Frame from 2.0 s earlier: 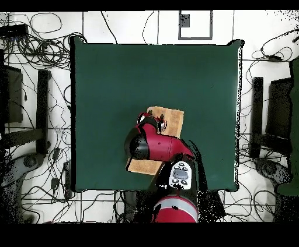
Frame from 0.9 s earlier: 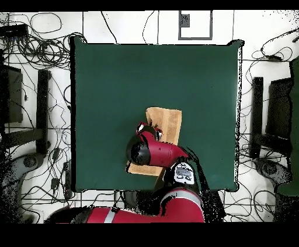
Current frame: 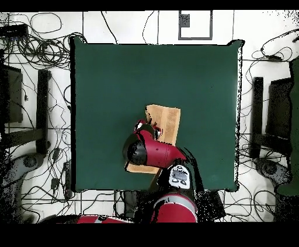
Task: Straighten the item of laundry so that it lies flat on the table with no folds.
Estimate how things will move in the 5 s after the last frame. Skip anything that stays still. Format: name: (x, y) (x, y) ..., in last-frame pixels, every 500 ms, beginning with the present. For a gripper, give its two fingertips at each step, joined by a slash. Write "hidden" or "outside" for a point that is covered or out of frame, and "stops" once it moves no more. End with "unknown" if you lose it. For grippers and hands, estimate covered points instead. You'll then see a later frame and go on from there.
orange towel: (153, 140) (153, 134) (155, 130) (158, 124) (160, 118) (161, 115) (164, 109) (168, 105) (165, 104) (161, 102) (158, 100)
gripper: (154, 120)/(154, 120) (158, 114)/(158, 114) (160, 110)/(160, 110) (167, 106)/(167, 106) (170, 99)/(170, 99) (171, 97)/(171, 97) (175, 93)/(175, 93) (178, 88)/(178, 88) (172, 86)/(173, 86) (168, 86)/(168, 86) (161, 83)/(170, 85)

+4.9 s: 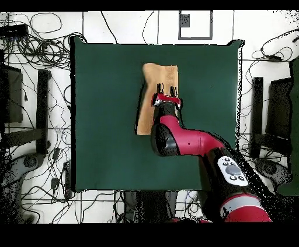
gripper: (162, 83)/(171, 86) (161, 79)/(171, 81) (160, 79)/(169, 82) (157, 80)/(166, 83) (160, 79)/(170, 82) (176, 71)/(185, 74) (188, 72)/(197, 76) (179, 80)/(187, 84) (163, 83)/(172, 86) (152, 88)/(161, 92) (167, 92)/(176, 96)

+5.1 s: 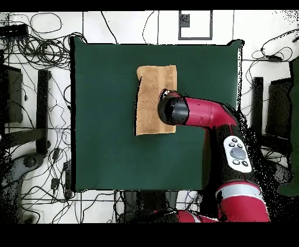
orange towel: (156, 100) (156, 100) (156, 100) (156, 100) (157, 100) (159, 103) (162, 110) (161, 112) (160, 112) (155, 110) (146, 108)
gripper: (170, 92)/(178, 96) (175, 95)/(184, 99) (170, 102)/(178, 106) (170, 102)/(177, 107) (171, 103)/(172, 103) (173, 105)/(174, 105) (179, 116)/(179, 116) (177, 117)/(177, 117) (174, 116)/(174, 116) (161, 113)/(161, 113) (140, 109)/(140, 109)

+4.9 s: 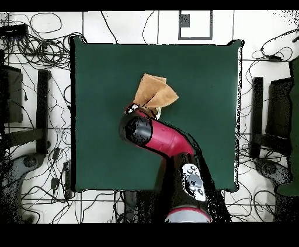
orange towel: (147, 109) (140, 107) (139, 107) (138, 106) (138, 106) (137, 108) stops
gripper: (137, 109)/(137, 109) (128, 110)/(128, 110) (124, 103)/(124, 103) (118, 93)/(125, 100) (112, 92)/(118, 100) (109, 87)/(114, 96) (109, 80)/(114, 90) (125, 77)/(130, 87) (142, 79)/(146, 88) (143, 85)/(147, 94) (141, 93)/(145, 101)

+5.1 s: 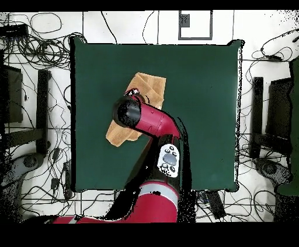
orange towel: (137, 109) (137, 109) (137, 109) (137, 109) (137, 109) (137, 109) (136, 108) (137, 107) (135, 106) (131, 104) (127, 100)
gripper: (141, 93)/(145, 101) (144, 104)/(148, 112) (145, 111)/(148, 119) (145, 113)/(148, 121) (145, 114)/(148, 119) (146, 116)/(146, 116) (140, 109)/(140, 109) (136, 100)/(136, 100) (126, 93)/(126, 93) (115, 89)/(115, 89) (99, 84)/(99, 84)

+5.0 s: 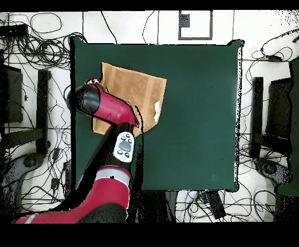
gripper: (103, 85)/(103, 85) (96, 77)/(98, 85) (96, 75)/(99, 84) (105, 72)/(107, 82) (123, 72)/(124, 82) (121, 75)/(123, 85) (120, 79)/(122, 88) (118, 83)/(120, 92) (123, 90)/(126, 98) (128, 95)/(130, 104) (134, 103)/(135, 112)

